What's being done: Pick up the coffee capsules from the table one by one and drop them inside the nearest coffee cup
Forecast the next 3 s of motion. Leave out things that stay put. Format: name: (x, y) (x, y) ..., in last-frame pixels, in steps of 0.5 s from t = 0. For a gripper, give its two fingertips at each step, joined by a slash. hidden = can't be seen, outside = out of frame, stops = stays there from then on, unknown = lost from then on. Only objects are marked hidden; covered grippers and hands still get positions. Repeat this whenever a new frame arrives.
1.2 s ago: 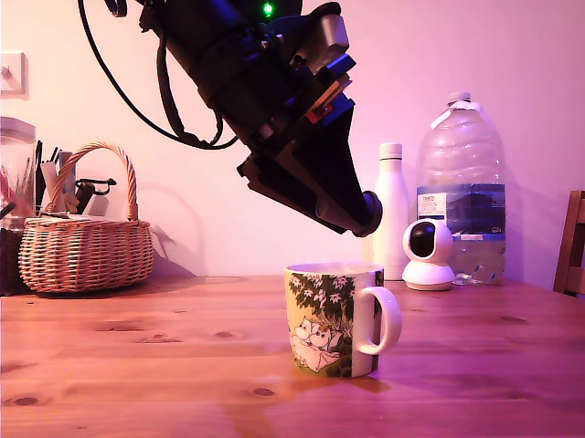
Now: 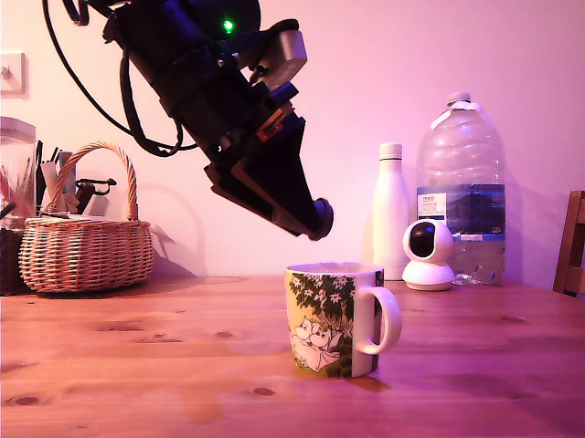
dark coffee capsule: (316, 219) (321, 210) (323, 245) (330, 254) (339, 254) hidden hidden
gripper: (305, 234)/(318, 231) (309, 226)/(322, 223) (311, 263)/(325, 262) (317, 266)/(331, 265) (326, 270)/(340, 269) (318, 267)/(358, 267) (327, 231)/(346, 228)

